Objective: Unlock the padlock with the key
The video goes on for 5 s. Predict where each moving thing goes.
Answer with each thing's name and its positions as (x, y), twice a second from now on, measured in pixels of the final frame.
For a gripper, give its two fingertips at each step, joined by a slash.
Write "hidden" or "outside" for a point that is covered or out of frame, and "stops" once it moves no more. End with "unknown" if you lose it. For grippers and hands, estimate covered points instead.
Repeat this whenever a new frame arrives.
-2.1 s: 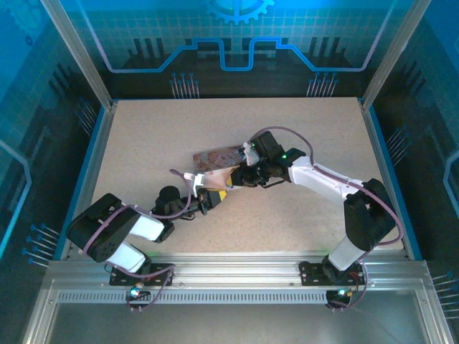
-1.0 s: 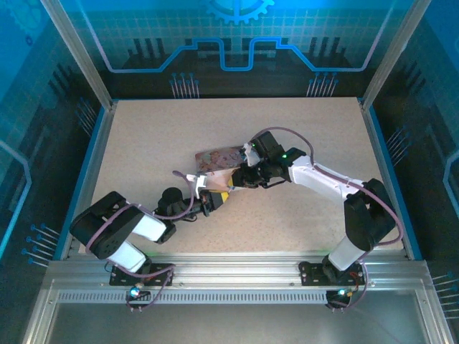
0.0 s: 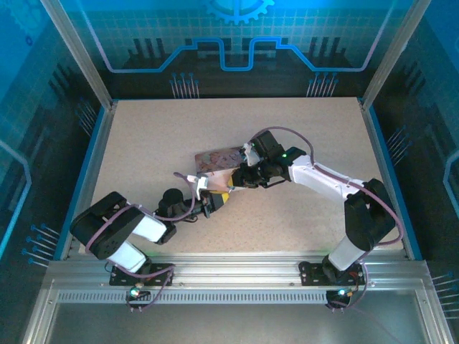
robot's right gripper: (232, 185)/(235, 185) (232, 185)/(234, 186) (232, 185)/(234, 186) (232, 185)/(234, 186) (232, 185)/(234, 186) (231, 185)/(233, 186) (233, 186)/(234, 187) (232, 187)/(234, 187) (233, 191)/(234, 191) (232, 197)/(234, 197) (226, 193)/(230, 195)

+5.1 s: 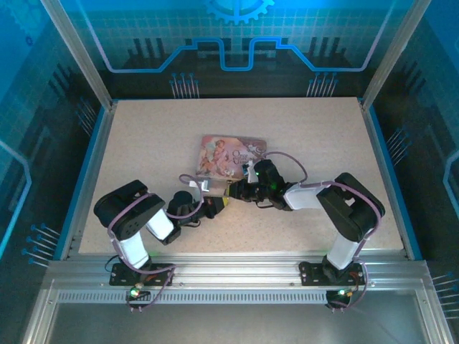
robot's left gripper: (226, 200)/(226, 200) (226, 198)/(226, 198) (225, 196)/(225, 196) (220, 197)/(225, 196) (219, 195)/(222, 194) (219, 195)/(222, 194) (219, 194)/(220, 193) (219, 193)/(219, 193) (219, 195)/(219, 195) stops
robot's right gripper: (227, 193)/(229, 193) (223, 190)/(228, 192) (225, 189)/(225, 189) (222, 189)/(222, 190) (221, 189)/(222, 189) (222, 190)/(222, 190) (221, 189)/(222, 189) (221, 188)/(222, 188) (222, 191)/(222, 191) (221, 196)/(223, 197) (228, 199)/(238, 203)

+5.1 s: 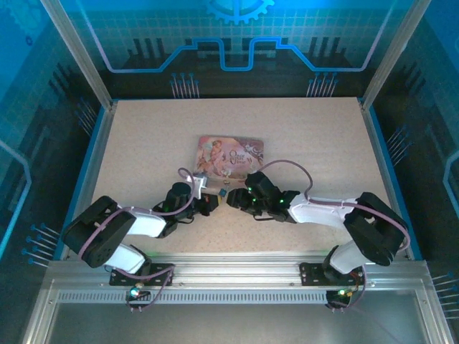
pink illustrated tin box: (229, 161) (229, 161) (228, 160) (228, 160) (228, 159) (228, 160) (228, 161) (230, 163) (234, 166) (238, 167) (247, 172)
robot's left gripper: (219, 197)/(219, 197) (219, 197)/(219, 197) (222, 198)/(222, 198) (222, 196)/(222, 196) (222, 196)/(222, 196) (222, 196)/(222, 196) (222, 197)/(222, 197) (219, 198)/(223, 198) (209, 186)/(217, 188) (201, 189)/(213, 189) (205, 158)/(218, 159)
robot's right gripper: (229, 199)/(239, 203) (240, 195)/(249, 201) (232, 199)/(241, 203) (224, 195)/(232, 201) (227, 194)/(235, 199) (223, 191)/(230, 196) (224, 192)/(225, 193) (235, 195)/(236, 195) (248, 196)/(248, 196) (249, 197)/(249, 197) (267, 200)/(267, 200)

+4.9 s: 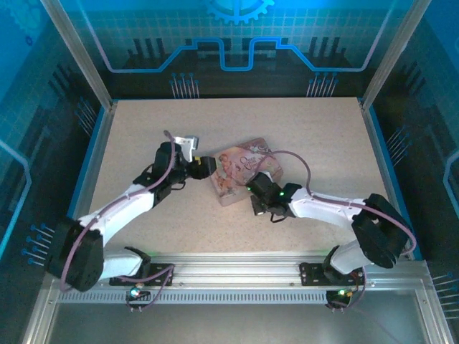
pink illustrated tin box: (246, 171) (250, 174) (252, 176) (250, 179) (249, 178) (249, 177) (249, 177) (248, 176) (247, 175) (243, 168) (236, 154)
small blue padlock: hidden (270, 196) (270, 197) (273, 193) (273, 193) (273, 192) (275, 188) (285, 183) (289, 186) (281, 192) (256, 192)
robot's left gripper: (202, 160)/(215, 161) (218, 161)/(230, 162) (217, 170)/(228, 171) (211, 185)/(221, 186) (208, 189)/(219, 191) (216, 204)/(226, 208) (229, 213)/(238, 218) (232, 207)/(240, 212) (266, 223)/(271, 228) (245, 208)/(253, 211) (222, 189)/(231, 190)
robot's right gripper: (262, 200)/(262, 200) (273, 201)/(273, 201) (272, 203)/(272, 203) (276, 199)/(276, 199) (275, 196)/(275, 196) (275, 194)/(275, 194) (277, 188)/(277, 188) (287, 186)/(287, 186) (291, 191)/(291, 191) (285, 197)/(285, 197) (258, 198)/(258, 198)

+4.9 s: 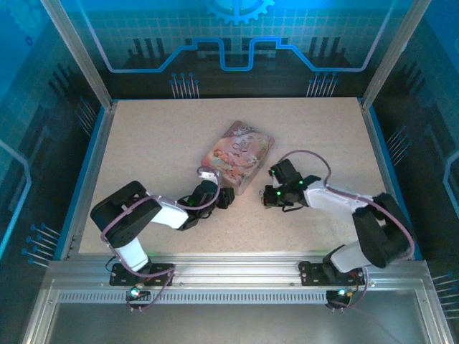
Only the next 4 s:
pink illustrated tin box: (238, 157) (229, 143) (227, 135) stops
small blue padlock: (263, 196) (227, 177) (208, 165) (220, 189) stops
small metal key: (266, 207) hidden hidden (220, 196) (224, 200) stops
robot's left gripper: (222, 190)/(231, 190) (209, 179)/(219, 178) (187, 178)/(199, 177) (183, 184)/(196, 183) (184, 184)/(198, 183) (155, 173)/(178, 169) (147, 177)/(171, 178) (150, 167)/(174, 167) (150, 159)/(174, 159)
robot's right gripper: (266, 200)/(266, 200) (230, 180)/(230, 180) (210, 167)/(210, 167) (223, 189)/(223, 189) (227, 184)/(241, 183) (287, 170)/(314, 172) (319, 175)/(345, 181) (303, 164)/(328, 163) (301, 160)/(326, 159)

